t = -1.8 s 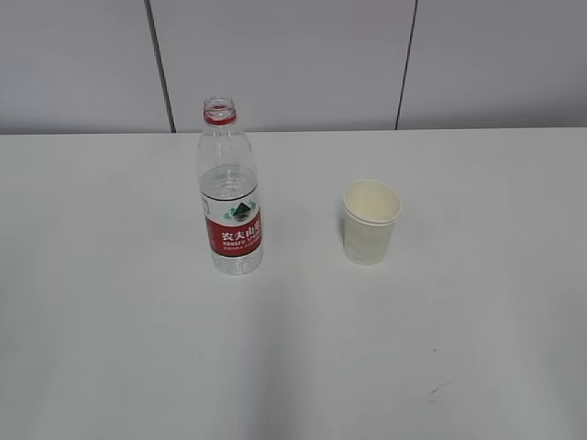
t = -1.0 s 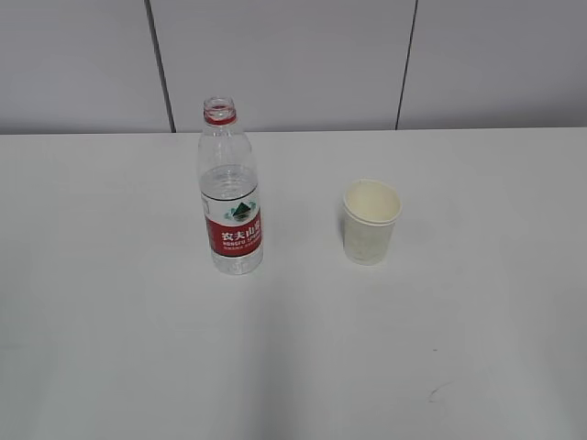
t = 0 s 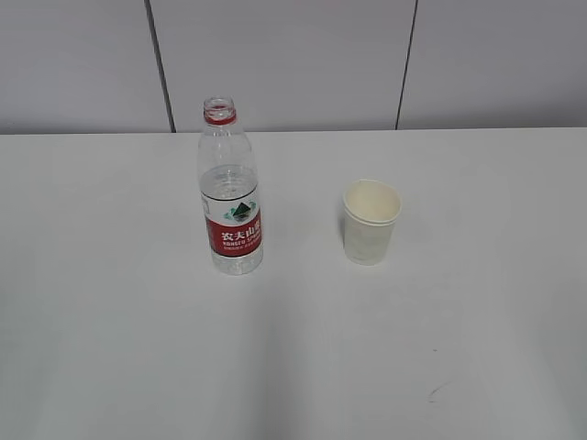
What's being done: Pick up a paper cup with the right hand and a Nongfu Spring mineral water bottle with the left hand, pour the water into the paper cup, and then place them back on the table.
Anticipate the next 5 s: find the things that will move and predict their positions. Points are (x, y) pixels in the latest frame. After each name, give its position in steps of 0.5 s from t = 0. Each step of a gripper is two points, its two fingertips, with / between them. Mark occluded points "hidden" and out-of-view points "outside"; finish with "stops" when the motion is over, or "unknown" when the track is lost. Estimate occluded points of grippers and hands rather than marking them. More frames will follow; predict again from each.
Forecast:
robot's right gripper: outside outside outside outside outside outside outside outside outside (562, 122)/outside (547, 126)/outside

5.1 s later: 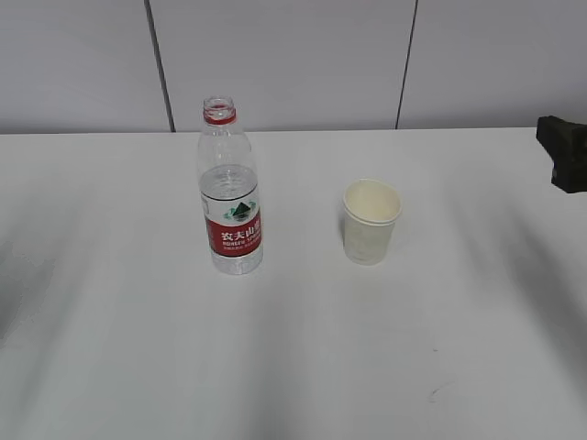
white paper cup: (371, 222) (371, 222) (371, 222) (371, 222) (371, 222) (371, 222) (370, 221) (366, 217) (362, 213) (359, 215) (357, 217)
robot's left gripper: outside outside outside/(39, 198) (54, 222)/(87, 236) (59, 218)/(91, 232) (59, 216)/(92, 231) (59, 214)/(92, 229) (59, 214)/(92, 228) (59, 213)/(92, 228) (77, 224)/(107, 240) (115, 230)/(144, 248)
robot's right gripper: (545, 127)/outside (512, 183)/(566, 169) (482, 188)/(531, 170) (447, 214)/(489, 186) (410, 252)/(445, 228) (392, 258)/(424, 234) (373, 251)/(400, 226) (341, 235)/(367, 209) (340, 223)/(366, 200) (338, 225)/(360, 205) (337, 227)/(358, 206)

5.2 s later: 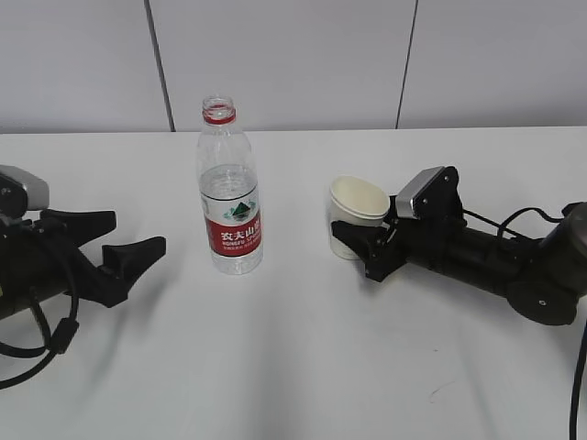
clear water bottle with red label: (230, 191) (230, 191) (229, 189) (230, 188) (229, 181) (228, 172) (225, 164) (220, 161) (215, 157) stops
white paper cup: (357, 217) (357, 217) (357, 217) (355, 218) (349, 220) (342, 223) (334, 226) (324, 231) (313, 237) (302, 241) (297, 242)
robot's left gripper: (124, 225)/(157, 243) (197, 202)/(228, 226) (217, 196)/(246, 218) (233, 215)/(262, 235) (228, 209)/(248, 220) (232, 208)/(248, 220) (222, 173)/(238, 191) (206, 153)/(221, 174) (201, 147)/(214, 170) (197, 139)/(207, 164) (197, 137)/(205, 162)
robot's right gripper: (337, 227)/(358, 206) (337, 227)/(358, 206) (337, 227)/(358, 206) (335, 228)/(356, 207) (334, 230)/(355, 209) (323, 236)/(339, 209) (319, 238)/(333, 209) (312, 252)/(320, 222) (291, 253)/(299, 221) (288, 259)/(297, 226) (284, 258)/(293, 225)

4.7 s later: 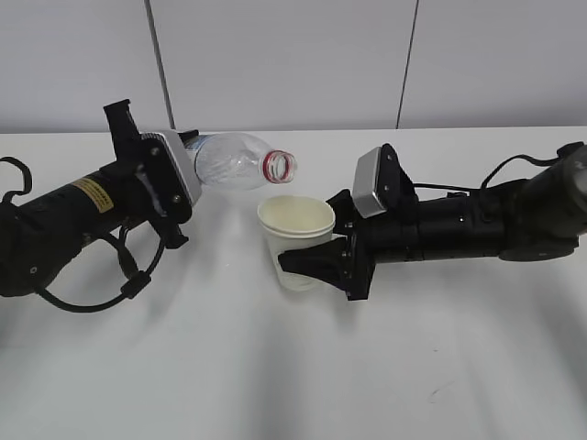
clear water bottle with red label: (214, 159) (214, 158) (213, 157) (212, 157) (212, 157) (211, 153) (211, 149) stops
white paper cup: (297, 241) (297, 242) (300, 237) (300, 240) (301, 243) (302, 248) (303, 252) stops
robot's left gripper: (197, 139)/(207, 164) (195, 135)/(203, 160) (192, 132)/(201, 157) (190, 128)/(199, 152) (191, 127)/(197, 152) (189, 121)/(195, 146) (188, 120)/(194, 144) stops
robot's right gripper: (283, 257)/(292, 225) (284, 258)/(292, 226) (287, 253)/(296, 221) (288, 258)/(297, 225) (288, 260)/(297, 227) (292, 264)/(300, 231) (292, 270)/(299, 236) stops

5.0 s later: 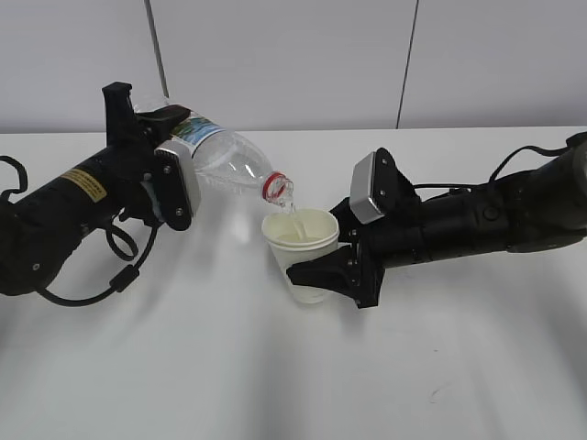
clear water bottle with red label: (209, 148) (209, 148) (209, 148) (207, 158) (196, 145) (187, 130) (184, 126) (188, 129) (196, 139) (202, 177) (201, 177)
white paper cup: (303, 254) (303, 254) (303, 254) (303, 242) (303, 238) (303, 236) (304, 230) (314, 206) (331, 177) (346, 187) (348, 196)
robot's left gripper: (187, 117)/(192, 141) (186, 117)/(192, 141) (186, 116)/(192, 140) (184, 132)/(194, 156) (182, 142)/(199, 163) (182, 148)/(203, 158) (189, 153)/(209, 160) (202, 159)/(221, 167) (203, 162)/(222, 169) (207, 203)/(225, 211) (206, 203)/(227, 211)
robot's right gripper: (291, 271)/(299, 237) (291, 271)/(299, 238) (292, 271)/(299, 238) (290, 259)/(299, 227) (290, 252)/(300, 221) (290, 252)/(300, 221) (289, 248)/(300, 218) (295, 216)/(311, 188) (315, 185)/(339, 162) (326, 193)/(352, 175) (328, 202)/(354, 187)

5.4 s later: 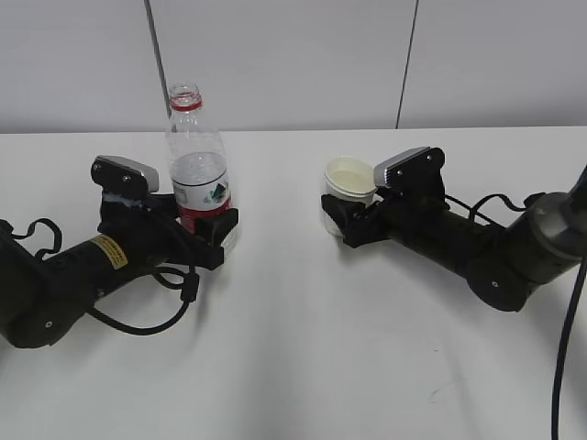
robot's left gripper: (202, 203)/(231, 215) (195, 208)/(227, 223) (160, 249)/(194, 264) (80, 275)/(123, 285) (45, 272)/(88, 277) (8, 243)/(49, 246) (11, 221)/(51, 223) (17, 214)/(56, 216) (9, 209)/(48, 215) outside/(19, 217) outside/(18, 223)
robot's right gripper: (328, 200)/(364, 181) (337, 221)/(375, 203) (348, 252)/(384, 234) (372, 247)/(410, 234) (421, 227)/(464, 224) (447, 215)/(493, 218) (491, 168)/(539, 175) (492, 176)/(541, 184) (484, 196)/(535, 201) (487, 195)/(538, 190) (512, 183)/(566, 172)

